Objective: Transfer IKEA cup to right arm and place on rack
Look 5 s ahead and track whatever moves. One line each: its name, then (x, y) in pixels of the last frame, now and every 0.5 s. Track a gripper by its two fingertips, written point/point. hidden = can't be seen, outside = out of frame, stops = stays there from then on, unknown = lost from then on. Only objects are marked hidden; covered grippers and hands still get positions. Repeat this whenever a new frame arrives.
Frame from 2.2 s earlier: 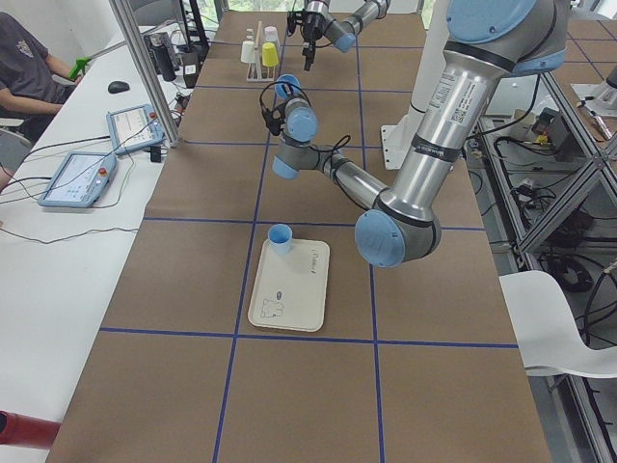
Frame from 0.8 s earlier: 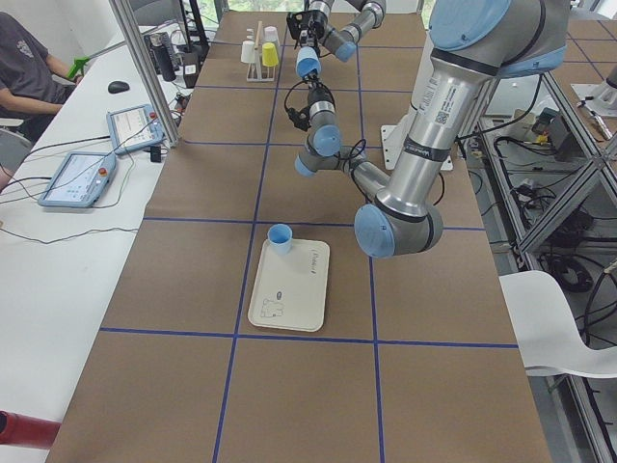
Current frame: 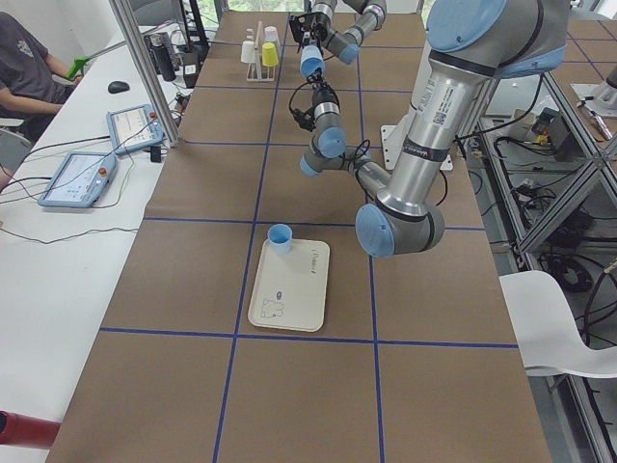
light blue cup: (311, 61) (313, 61) (307, 60) (289, 54) (270, 49) (253, 38) (238, 25) (239, 25) (239, 26) (240, 26) (244, 28)
robot's left gripper: (319, 70)/(319, 70) (320, 70)/(320, 70) (326, 77)/(315, 65) (318, 96)/(303, 78) (288, 123)/(276, 100) (263, 149)/(256, 122) (240, 173)/(235, 144) (228, 199)/(227, 169) (228, 204)/(227, 175) stops
robot's right gripper: (307, 47)/(313, 69) (308, 49)/(313, 69) (309, 51)/(313, 67) (301, 42)/(304, 59) (272, 42)/(274, 53) (248, 33)/(249, 36) (237, 21)/(238, 17) (233, 18)/(234, 13) (236, 23)/(237, 18) (239, 26)/(240, 21) (243, 27)/(244, 23)

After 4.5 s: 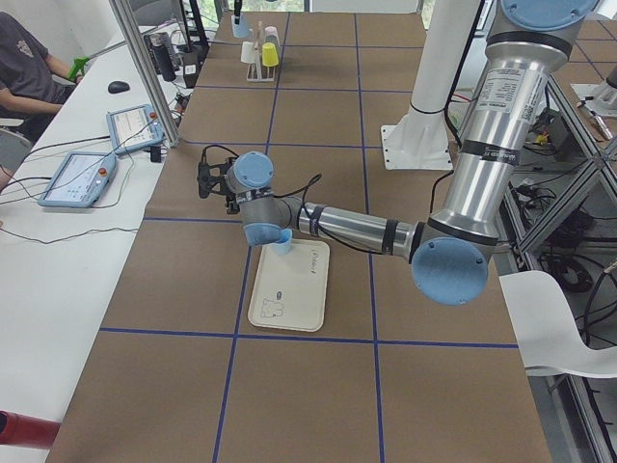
light blue cup: (240, 26) (244, 28) (247, 30) (247, 35) (248, 39) stops
robot's left gripper: (228, 204)/(228, 175) (229, 204)/(228, 174) (229, 203)/(228, 174) (229, 204)/(228, 175) (230, 205)/(229, 176) (230, 220)/(231, 191) (246, 235)/(246, 208) (273, 246)/(273, 222) (280, 253)/(280, 231) (286, 254)/(286, 239) (289, 247)/(289, 246)
robot's right gripper: (239, 26)/(240, 21) (243, 27)/(243, 23) (246, 28)/(247, 24) (247, 31)/(248, 26) (248, 33)/(249, 26) (245, 31)/(246, 25) (246, 30)/(247, 24) (246, 29)/(247, 24) (250, 29)/(251, 24) (254, 30)/(255, 26) (255, 31)/(256, 27)

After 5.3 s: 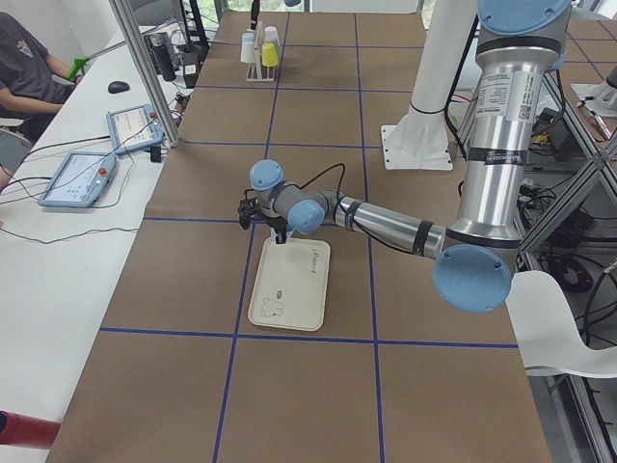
light blue cup: (280, 230) hidden hidden hidden hidden (308, 95) (311, 87) (317, 75) (321, 65) stops
robot's left gripper: (284, 239)/(284, 238) (280, 211)/(280, 210) (294, 178)/(293, 177) (305, 148)/(305, 147) (302, 130)/(301, 129) (307, 112)/(307, 111) (317, 92)/(316, 91) (325, 76)/(325, 76) (331, 67)/(330, 67) (331, 62)/(330, 62) (333, 62)/(332, 61)
robot's right gripper: (255, 32)/(256, 27) (259, 38)/(261, 35) (276, 56)/(280, 54) (294, 69)/(296, 70) (305, 68)/(307, 77) (306, 57)/(308, 72) (308, 50)/(309, 68) (316, 47)/(317, 68) (321, 47)/(321, 69) stops

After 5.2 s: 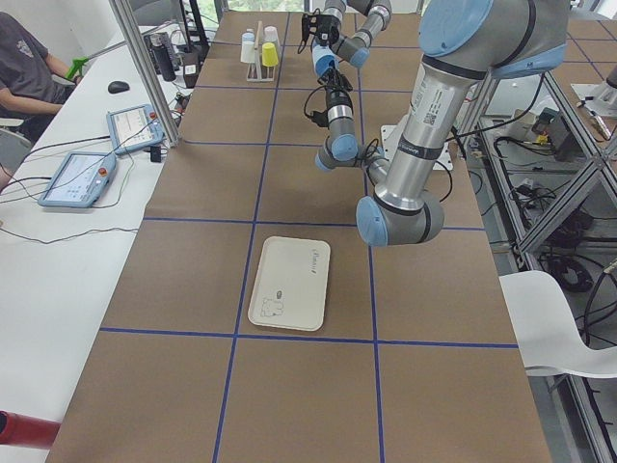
light blue cup: (324, 61) (325, 60) (313, 56) (293, 49) (272, 41) (256, 24) (245, 14) (242, 12) (241, 11) (244, 17) (246, 20)
robot's left gripper: (334, 62)/(333, 62) (337, 65)/(329, 62) (337, 85)/(318, 75) (310, 105)/(294, 90) (281, 133)/(271, 110) (256, 162)/(252, 135) (233, 190)/(234, 164) (216, 217)/(222, 191) (206, 231)/(215, 204) stops
robot's right gripper: (324, 48)/(323, 68) (324, 50)/(324, 67) (322, 45)/(322, 63) (295, 36)/(294, 51) (268, 31)/(267, 39) (252, 18)/(252, 19) (245, 11)/(245, 8) (237, 7)/(238, 1) (241, 12)/(242, 7) (244, 18)/(245, 13) (247, 20)/(248, 15)

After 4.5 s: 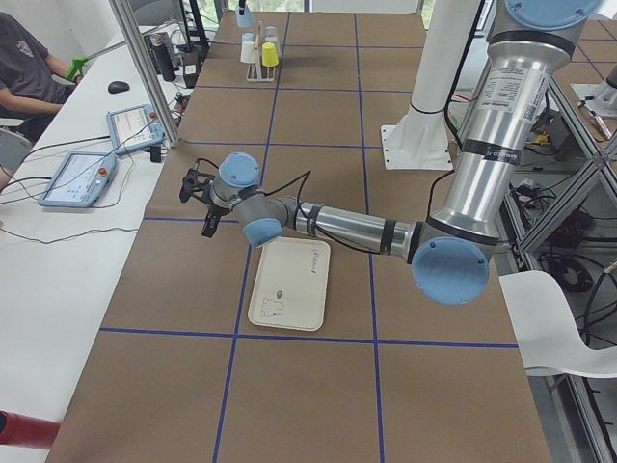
light blue cup: (244, 16) (246, 20) (248, 23) (248, 27) (248, 31) stops
robot's left gripper: (207, 230)/(216, 204) (207, 230)/(216, 204) (207, 228)/(216, 202) (209, 230)/(219, 203) (210, 234)/(219, 208) (196, 262)/(210, 235) (212, 302)/(225, 273) (228, 314)/(237, 281) (248, 309)/(254, 275) (256, 306)/(262, 272) (259, 310)/(265, 275)
robot's right gripper: (244, 18)/(245, 13) (247, 20)/(247, 15) (248, 23)/(249, 18) (250, 27)/(251, 21) (250, 28)/(251, 21) (252, 23)/(253, 16) (264, 15)/(266, 8) (283, 10)/(284, 3) (295, 5)/outside (299, 5)/outside (302, 5)/outside

